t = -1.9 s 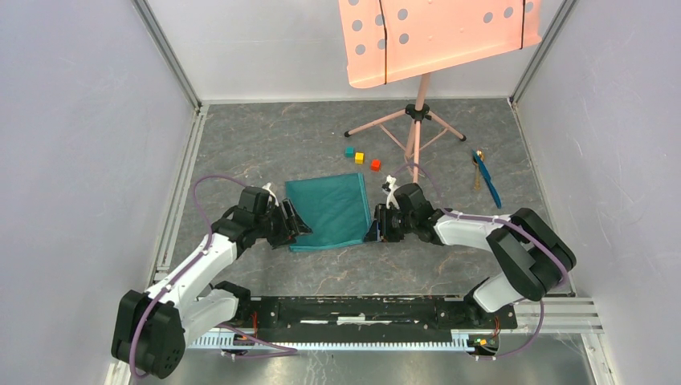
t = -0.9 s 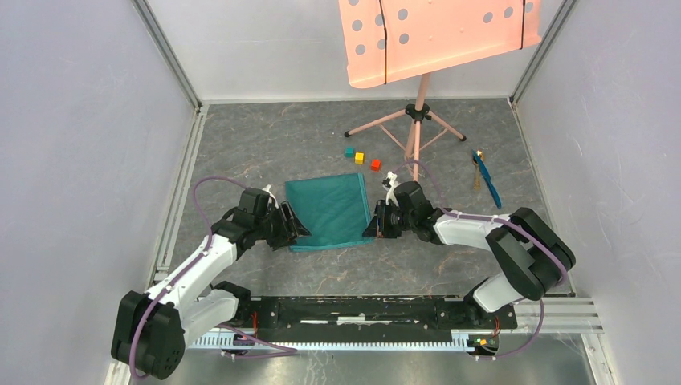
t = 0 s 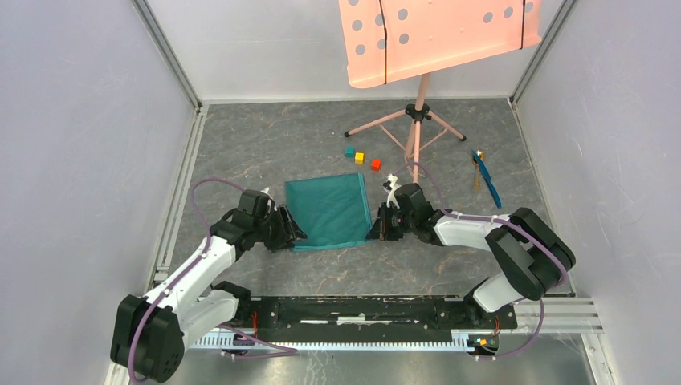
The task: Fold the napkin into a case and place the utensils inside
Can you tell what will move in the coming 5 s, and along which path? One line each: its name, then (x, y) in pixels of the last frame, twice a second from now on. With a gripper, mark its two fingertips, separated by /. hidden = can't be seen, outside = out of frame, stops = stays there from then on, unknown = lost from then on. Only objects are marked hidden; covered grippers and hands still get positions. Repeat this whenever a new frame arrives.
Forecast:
robot's left gripper: (295, 244)/(306, 237) (295, 242)/(297, 240) (291, 247)/(292, 247) (290, 250)/(290, 250) (289, 250)/(289, 250) (289, 250)/(289, 250) (284, 242)/(290, 239) (284, 240)/(301, 231) (284, 247)/(302, 238) (287, 248)/(295, 244) (287, 247)/(291, 245)
robot's right gripper: (367, 238)/(367, 238) (350, 227)/(350, 227) (337, 221)/(337, 221) (302, 198)/(302, 198) (293, 191)/(293, 191) (292, 187)/(292, 187) (285, 180)/(290, 180) (318, 176)/(326, 172) (335, 182)/(339, 180) (338, 177)/(340, 176) (345, 172)/(347, 171)

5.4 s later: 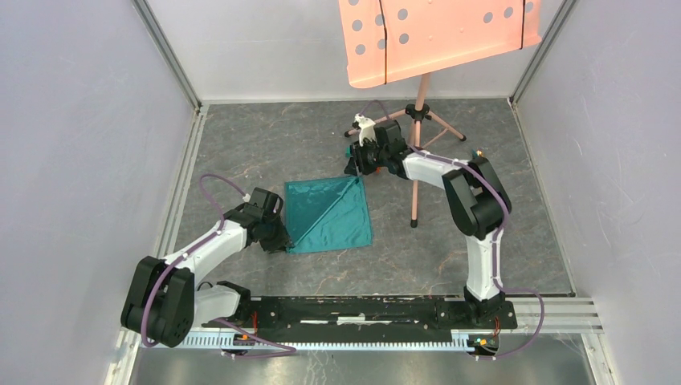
robot's left gripper: (286, 247)/(292, 244) (286, 246)/(292, 243) (286, 243)/(297, 237) (305, 233)/(305, 233) (299, 241)/(300, 241) (300, 241)/(300, 240) (297, 240)/(301, 238) (282, 217)/(295, 207) (275, 213)/(289, 202) (276, 217)/(290, 207) (283, 219)/(293, 212)
robot's right gripper: (346, 171)/(351, 168) (347, 185)/(349, 184) (345, 179)/(350, 177) (317, 204)/(319, 203) (316, 215)/(320, 213) (333, 190)/(339, 189) (338, 181)/(346, 178) (324, 214)/(332, 205) (350, 250)/(353, 245) (353, 248)/(359, 239) (347, 242)/(355, 232)

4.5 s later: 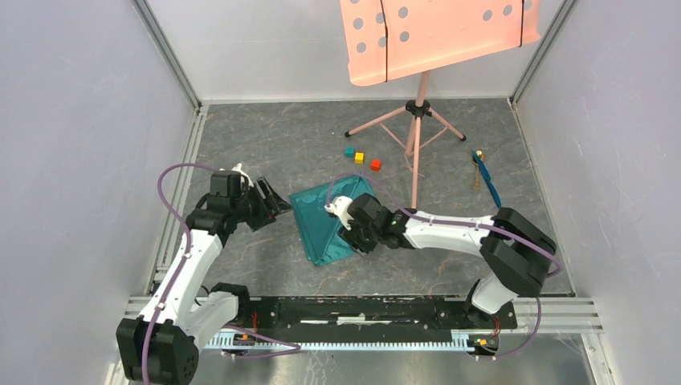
robot's left gripper: (276, 217)/(290, 207) (283, 219)/(293, 212) (291, 208)/(294, 206) (293, 204)/(295, 202) (294, 200)/(294, 200) (289, 189)/(289, 189) (284, 197)/(291, 188) (275, 205)/(287, 193) (279, 199)/(289, 188) (281, 199)/(289, 193) (287, 192)/(287, 192)
robot's right gripper: (354, 249)/(360, 239) (347, 242)/(355, 232) (356, 231)/(364, 222) (357, 232)/(364, 225) (357, 235)/(364, 228) (355, 234)/(362, 228) (357, 229)/(365, 223) (360, 214)/(368, 208) (358, 209)/(366, 203) (353, 207)/(360, 201) (344, 211)/(352, 203)

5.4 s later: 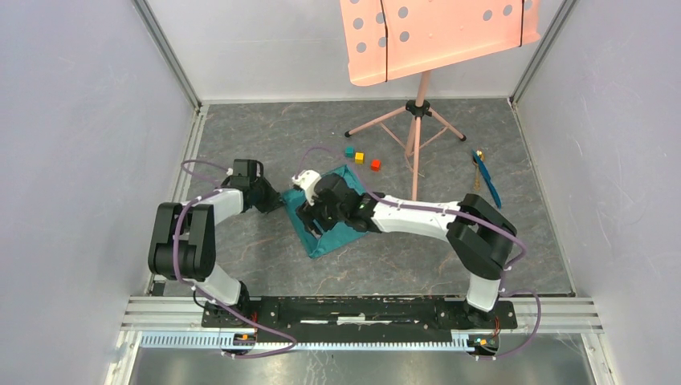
teal cloth napkin: (330, 210) (327, 210) (327, 210) (327, 210) (328, 207) (329, 204) (329, 206) (328, 207) (327, 209) (324, 210) (279, 232)
robot's left gripper: (284, 202)/(284, 202) (266, 215)/(277, 201) (253, 215)/(268, 198) (250, 220)/(267, 202) (271, 229)/(286, 208) (287, 216)/(294, 202) (290, 208)/(291, 207) (290, 212)/(290, 212) (290, 215)/(290, 215) (288, 214)/(288, 214) (247, 204)/(247, 204)
robot's right gripper: (307, 229)/(320, 213) (298, 245)/(309, 227) (301, 246)/(310, 233) (301, 243)/(305, 238) (305, 236)/(305, 236) (304, 229)/(304, 229) (303, 230)/(303, 230) (298, 241)/(308, 226) (302, 244)/(312, 230) (308, 235)/(308, 235) (263, 241)/(263, 241)

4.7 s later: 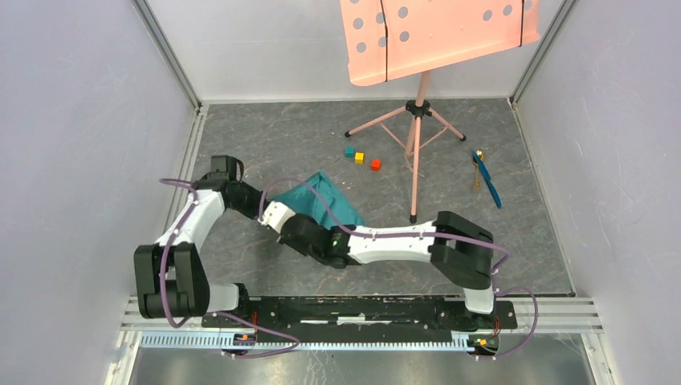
teal cloth napkin: (318, 212) (243, 250) (282, 243) (288, 224) (291, 213) stops
robot's left gripper: (277, 209)/(277, 209) (223, 205)/(223, 205) (292, 206)/(292, 206) (308, 185)/(326, 183) (306, 207)/(322, 205) (322, 225)/(331, 225) (333, 224)/(333, 224) (322, 225)/(337, 225) (257, 236)/(277, 223) (251, 248)/(264, 233) (255, 249)/(262, 242)
robot's right gripper: (296, 233)/(296, 233) (243, 248)/(243, 248) (309, 234)/(309, 234) (331, 243)/(338, 239) (338, 233)/(343, 230) (335, 230)/(336, 230) (336, 231)/(336, 231) (341, 234)/(345, 232) (337, 231)/(346, 225) (333, 226)/(341, 222) (336, 225)/(338, 224)

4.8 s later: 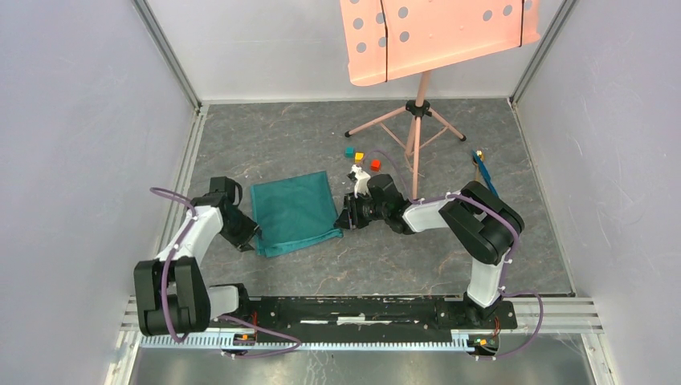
robot's left gripper: (254, 247)/(261, 239) (258, 249)/(261, 244) (262, 246)/(262, 246) (264, 246)/(264, 246) (262, 247)/(262, 247) (261, 248)/(263, 246) (261, 254)/(265, 250) (259, 253)/(262, 251) (260, 250)/(260, 250) (269, 252)/(269, 252) (270, 260)/(270, 260)

